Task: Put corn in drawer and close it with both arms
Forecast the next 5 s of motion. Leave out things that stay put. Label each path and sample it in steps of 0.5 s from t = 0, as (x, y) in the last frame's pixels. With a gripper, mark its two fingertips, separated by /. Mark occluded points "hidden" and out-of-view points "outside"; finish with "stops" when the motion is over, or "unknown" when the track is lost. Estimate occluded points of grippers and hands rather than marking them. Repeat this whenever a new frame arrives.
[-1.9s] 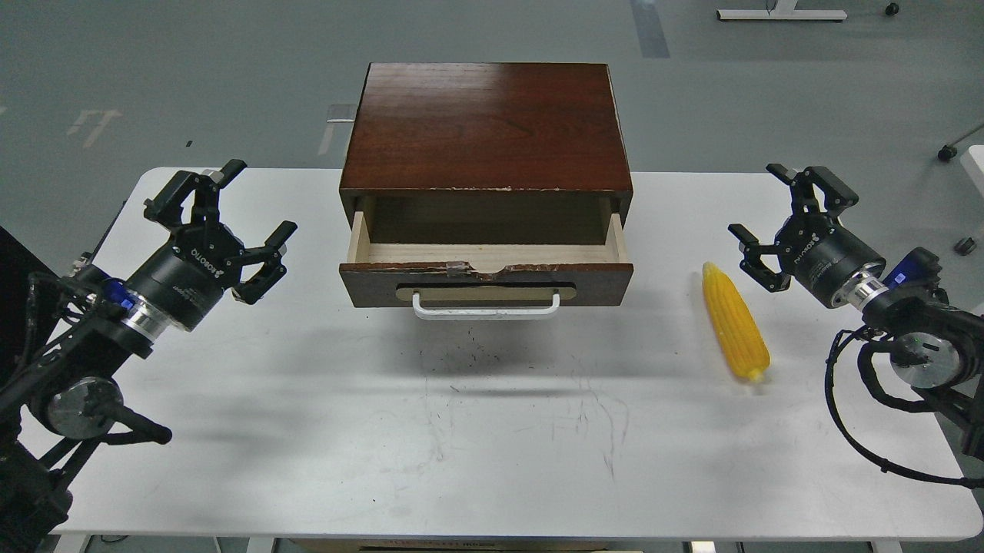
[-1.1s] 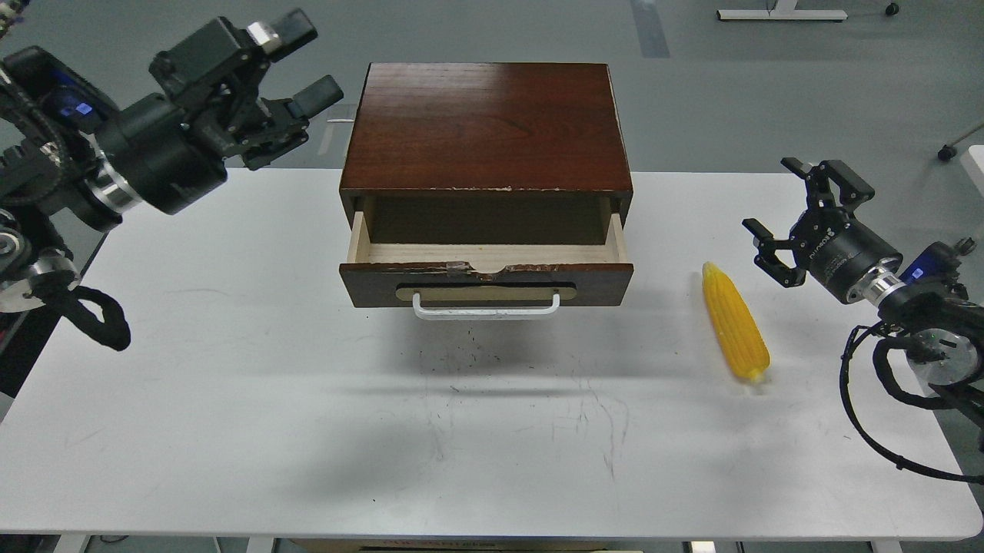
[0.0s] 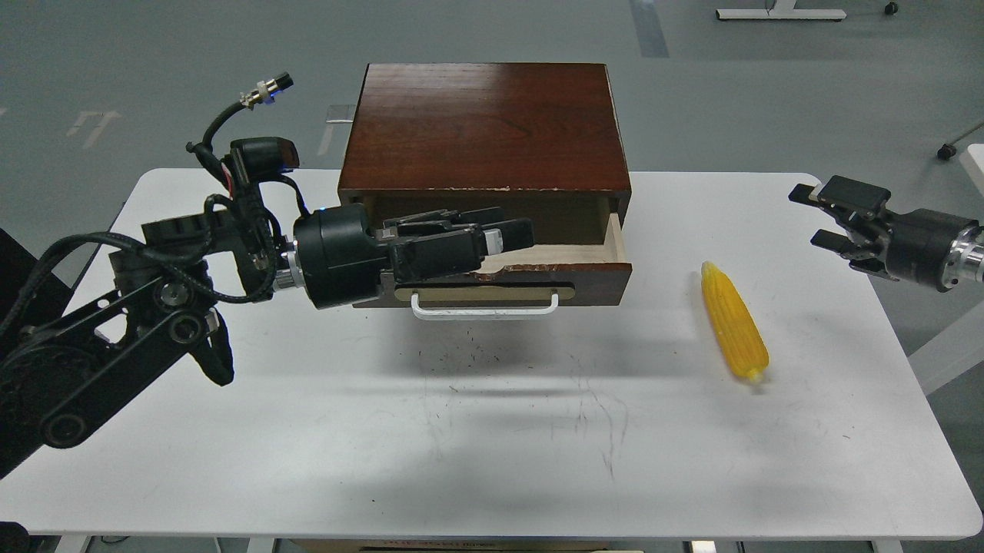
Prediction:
yellow corn cob: (735, 323) (735, 323) (735, 323) (747, 286) (676, 142) (567, 150) (491, 205) (485, 211) (484, 220) (513, 234) (517, 238)
robot's left gripper: (537, 229)/(513, 220) (517, 185)/(500, 195) (515, 183)/(499, 195) (510, 168)/(498, 187) (499, 156)/(489, 182) (485, 155)/(474, 181) (475, 149)/(465, 176) (461, 144)/(453, 173) (447, 144)/(441, 175) stops
robot's right gripper: (799, 193)/(814, 237) (764, 292)/(813, 292) (736, 324)/(770, 316) (755, 325)/(761, 323) (734, 140)/(741, 137) (541, 155)/(545, 147) (516, 210)/(518, 200) (519, 214)/(520, 204) (519, 233)/(522, 205) (520, 247)/(526, 189) (570, 161)/(603, 102)

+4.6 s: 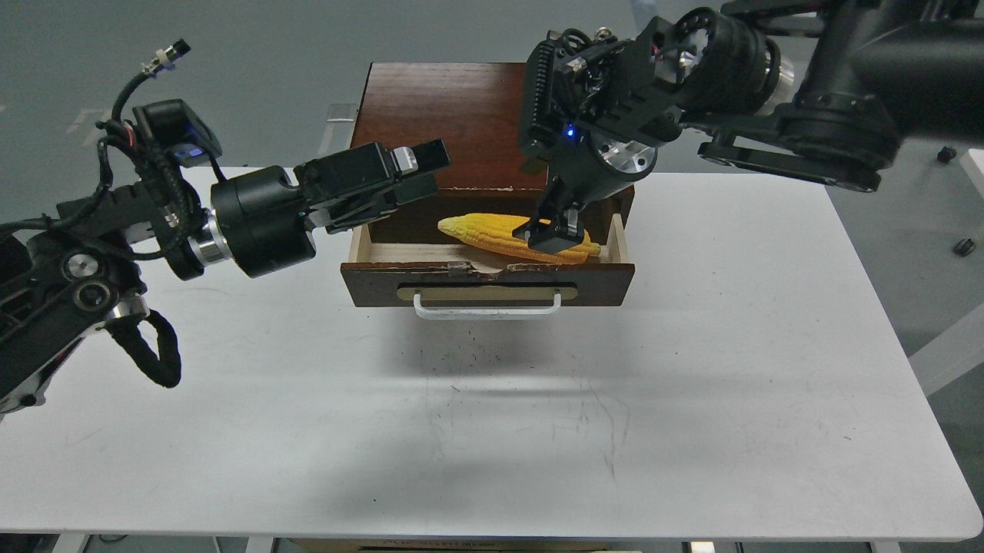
wooden drawer with white handle: (486, 267) (486, 267) (486, 267) (486, 267) (486, 267) (486, 267) (486, 267) (486, 267) (483, 263) (483, 253) (484, 234)
robot's left gripper: (448, 144)/(441, 175) (451, 148)/(444, 179) (464, 167)/(454, 194) (532, 290)/(526, 290) (519, 352)/(519, 352) (488, 336)/(488, 336) (488, 331)/(488, 331) (489, 328)/(489, 328) (481, 316)/(481, 316) (475, 293)/(475, 293) (472, 270)/(472, 270)
robot's right gripper: (525, 237)/(533, 176) (598, 127)/(641, 78) (773, 85)/(786, 132) (843, 112)/(827, 173) (831, 151)/(808, 209) (817, 169)/(793, 225) (818, 180)/(795, 235) (817, 185)/(794, 240) (817, 191)/(795, 247) (816, 204)/(795, 259) (818, 209)/(796, 263)

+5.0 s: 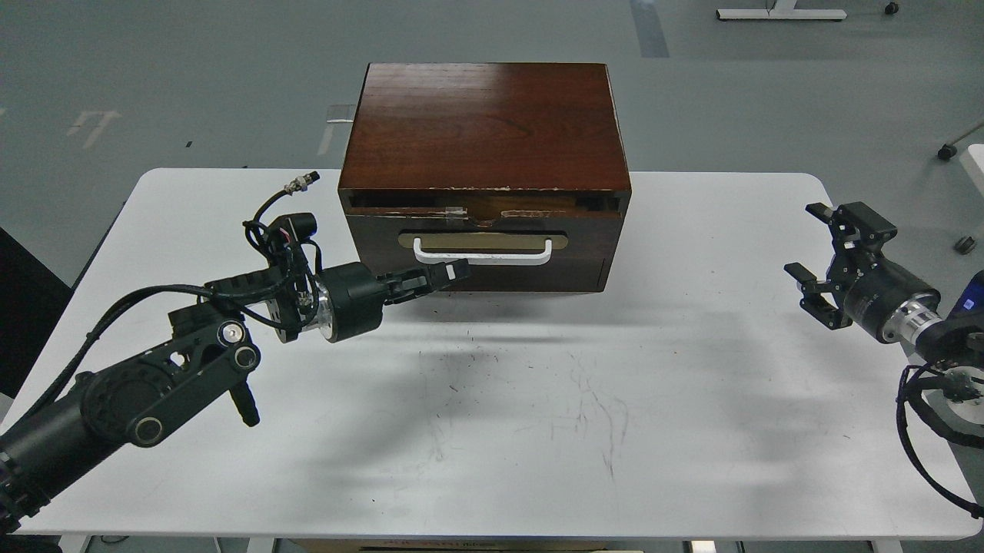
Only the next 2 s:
robot's left gripper: (472, 268)/(472, 268) (464, 250)/(464, 250) (467, 262)/(467, 262) (405, 148)/(414, 204) (248, 153)/(295, 212)
robot's right gripper: (818, 209)/(796, 263) (819, 213)/(798, 267) (820, 216)/(798, 270) (828, 185)/(799, 240) (787, 187)/(753, 242)

